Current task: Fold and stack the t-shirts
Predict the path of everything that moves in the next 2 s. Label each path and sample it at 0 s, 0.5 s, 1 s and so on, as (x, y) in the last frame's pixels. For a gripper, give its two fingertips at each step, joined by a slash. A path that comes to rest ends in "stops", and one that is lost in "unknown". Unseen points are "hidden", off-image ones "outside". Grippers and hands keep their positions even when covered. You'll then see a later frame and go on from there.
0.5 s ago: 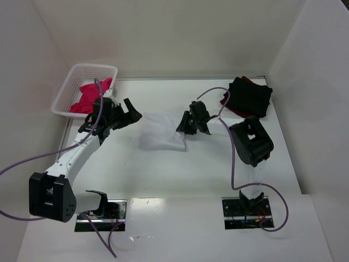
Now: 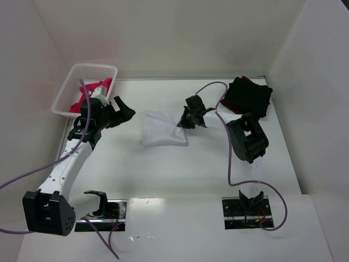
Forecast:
folded white t-shirt: (165, 128) (200, 107) (235, 86) (247, 82) (249, 92)
robot's left gripper: (120, 117)/(134, 112) (120, 120)/(135, 114) (123, 124)/(137, 118) stops
robot's right gripper: (179, 126)/(179, 126) (209, 86)/(209, 86) (239, 75)/(239, 75) (262, 76)/(262, 76) (264, 87)/(273, 96)

